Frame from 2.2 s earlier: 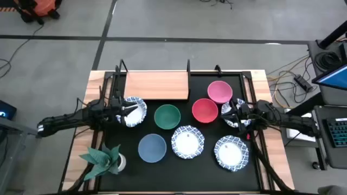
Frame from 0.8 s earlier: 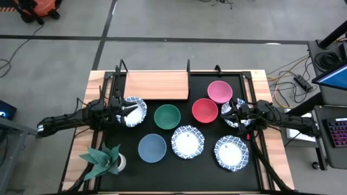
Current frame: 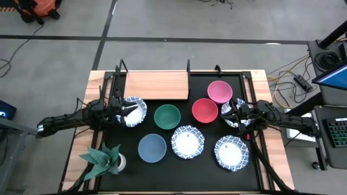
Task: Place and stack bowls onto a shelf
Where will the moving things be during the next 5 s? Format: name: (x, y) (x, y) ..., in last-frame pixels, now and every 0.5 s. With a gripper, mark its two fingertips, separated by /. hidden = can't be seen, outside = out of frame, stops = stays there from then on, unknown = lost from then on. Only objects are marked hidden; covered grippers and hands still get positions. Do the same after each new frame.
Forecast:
left gripper: (138, 107)/(137, 103) (137, 105)/(136, 101) (124, 93)/(122, 91) (122, 92)/(120, 89) (132, 96)/(131, 93) (138, 100)/(138, 96) (136, 101)/(136, 97) stops
right gripper: (221, 115)/(221, 118) (221, 115)/(221, 117) (226, 109)/(226, 112) (219, 104)/(219, 107) (202, 103)/(203, 105) (189, 103)/(190, 106) (182, 107)/(186, 109) (175, 110)/(181, 113) (176, 111)/(182, 113) (197, 94)/(204, 92) (204, 92)/(210, 89)

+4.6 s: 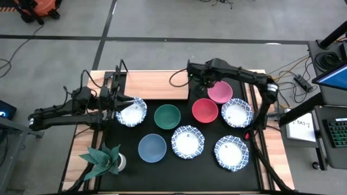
pink bowl: (220, 92) (220, 92) (219, 88) (215, 68) (186, 70) (167, 74) (169, 75) (169, 77) stops
left gripper: (134, 102)/(134, 99) (134, 102)/(134, 99) (134, 102)/(134, 99) (134, 102)/(134, 99) (134, 102)/(134, 99) (134, 102)/(134, 99) (133, 102)/(133, 99) (133, 102)/(133, 99) (133, 102)/(133, 99) (135, 103)/(135, 99) (143, 106)/(143, 103)
right gripper: (202, 90)/(209, 87) (205, 92)/(211, 90) (207, 90)/(212, 88) (204, 73)/(207, 72) (185, 77)/(187, 76) (171, 84)/(172, 81) (171, 86)/(172, 83) (171, 87)/(172, 84) (170, 89)/(171, 85) (173, 90)/(174, 84) (174, 106)/(177, 106)

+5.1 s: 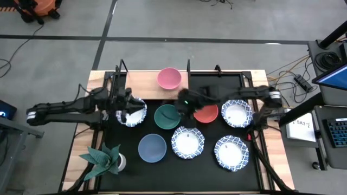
blue bowl: (152, 148) (152, 148) (152, 148) (152, 148) (151, 152) (151, 156) (153, 149) (165, 107) (162, 75) (164, 76) (166, 76)
left gripper: (145, 107)/(145, 103) (153, 119)/(154, 115) (147, 135)/(150, 129) (150, 140)/(152, 133) (150, 143)/(152, 137) (150, 145)/(151, 142) (150, 137)/(152, 134) (157, 98)/(158, 96) (156, 71)/(155, 69) (158, 71)/(157, 69) (160, 71)/(159, 68)
right gripper: (175, 109)/(178, 111) (191, 120)/(194, 122) (196, 118)/(197, 120) stops

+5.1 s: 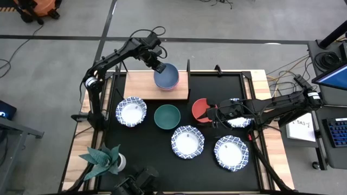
left gripper: (160, 70)/(159, 68) (161, 70)/(159, 67) (160, 73)/(158, 70) (159, 76)/(156, 73) (160, 77)/(157, 74) (161, 81)/(160, 78) (150, 88)/(149, 85) (144, 90)/(143, 87) (141, 90)/(140, 87) stops
right gripper: (196, 118)/(198, 120) (195, 118)/(197, 120) (193, 118)/(195, 120) (192, 118)/(193, 120) (191, 115)/(192, 117) (187, 92)/(187, 95) (171, 77)/(173, 76) (166, 74)/(168, 73) (167, 78)/(169, 77) stops

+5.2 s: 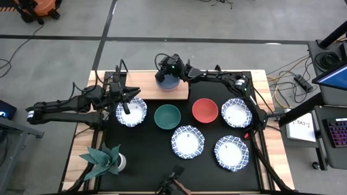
left gripper: (141, 90)/(140, 87) (144, 91)/(144, 88) (158, 88)/(157, 85) (176, 79)/(174, 76) (182, 76)/(181, 74) (182, 76)/(181, 74) (182, 77)/(180, 75) (182, 77)/(180, 75) (180, 77)/(178, 75) (170, 77)/(169, 75) (142, 116)/(143, 111)
right gripper: (168, 79)/(170, 78) (164, 71)/(166, 71) (176, 71)/(177, 74) (194, 83)/(194, 85) (195, 86)/(196, 88) (195, 87)/(195, 89) (195, 87)/(195, 89) (195, 87)/(195, 89) (195, 87)/(196, 90) (199, 92)/(200, 94) (197, 103)/(198, 106)

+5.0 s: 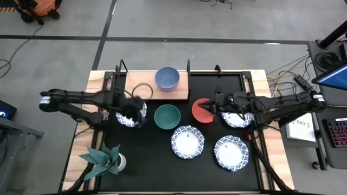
blue-patterned white paper bowl: (131, 112) (131, 112) (131, 112) (131, 112) (131, 113) (143, 108) (141, 96) (141, 86) (141, 84) stops
left gripper: (142, 116)/(143, 111) (138, 123)/(138, 116) (137, 125)/(137, 119) (137, 123)/(137, 121) (138, 123)/(138, 121) (148, 120)/(148, 117) (146, 108)/(146, 105) (147, 99)/(147, 96) (148, 102)/(148, 97) (150, 105)/(150, 99) (154, 109)/(154, 103)
right gripper: (197, 103)/(198, 106) (197, 108)/(198, 110) (197, 111)/(198, 113) (197, 111)/(198, 113) (197, 111)/(198, 113) (197, 111)/(198, 113) (197, 111)/(198, 113) (197, 111)/(198, 113) (198, 112)/(198, 114) (198, 113)/(199, 115) (200, 119)/(200, 121)

